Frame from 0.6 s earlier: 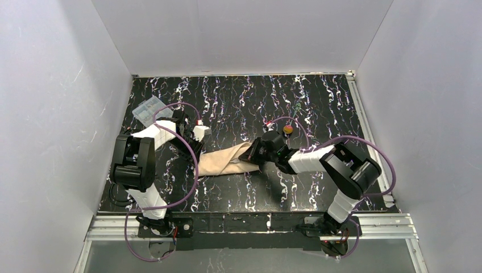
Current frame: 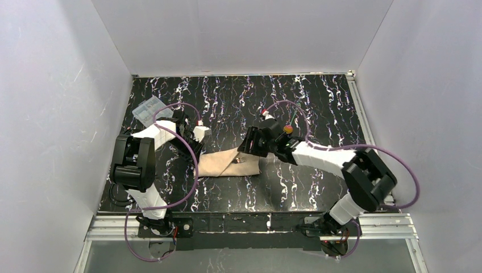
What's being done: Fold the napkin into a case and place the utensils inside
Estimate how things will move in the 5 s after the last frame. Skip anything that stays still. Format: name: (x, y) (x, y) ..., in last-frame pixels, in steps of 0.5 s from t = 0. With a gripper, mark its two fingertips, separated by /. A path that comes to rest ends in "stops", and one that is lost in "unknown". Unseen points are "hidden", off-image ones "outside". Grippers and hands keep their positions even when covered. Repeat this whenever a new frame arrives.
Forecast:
iridescent spoon: (291, 122) (291, 122) (291, 122) (291, 122) (289, 120) (279, 120) (264, 133) (258, 159) (257, 165) (255, 172) (252, 174)
left gripper: (194, 163)/(199, 161) (184, 155)/(191, 153) (178, 149)/(186, 148) (177, 148)/(186, 147) (177, 148)/(186, 147) (179, 150)/(188, 149) (185, 156)/(193, 155) (189, 163)/(196, 161) (191, 165)/(198, 163) stops
right gripper: (240, 149)/(246, 153) (268, 138)/(274, 142) (284, 131)/(289, 136) (282, 133)/(288, 139) (286, 131)/(291, 134) (285, 132)/(289, 135) (280, 142)/(283, 146) (276, 164)/(279, 168) (274, 170)/(277, 174) (272, 176)/(276, 179) (269, 176)/(273, 180)

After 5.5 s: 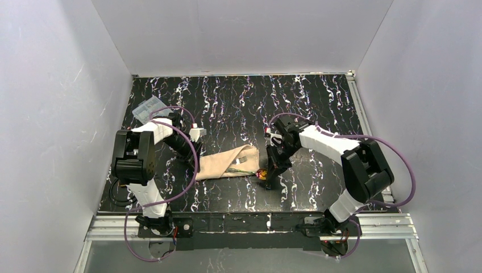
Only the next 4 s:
iridescent spoon: (247, 173) (236, 170) (231, 168) stops
left gripper: (194, 167)/(199, 164) (194, 167)/(199, 164) (194, 167)/(199, 164) (186, 159)/(193, 157) (181, 151)/(191, 150) (182, 153)/(193, 151) (175, 155)/(189, 153) (173, 154)/(188, 153) (172, 152)/(188, 151)
right gripper: (265, 175)/(269, 179) (254, 172)/(258, 175) (244, 168)/(255, 170) (252, 154)/(267, 153) (281, 144)/(300, 144) (308, 146)/(338, 150) stops

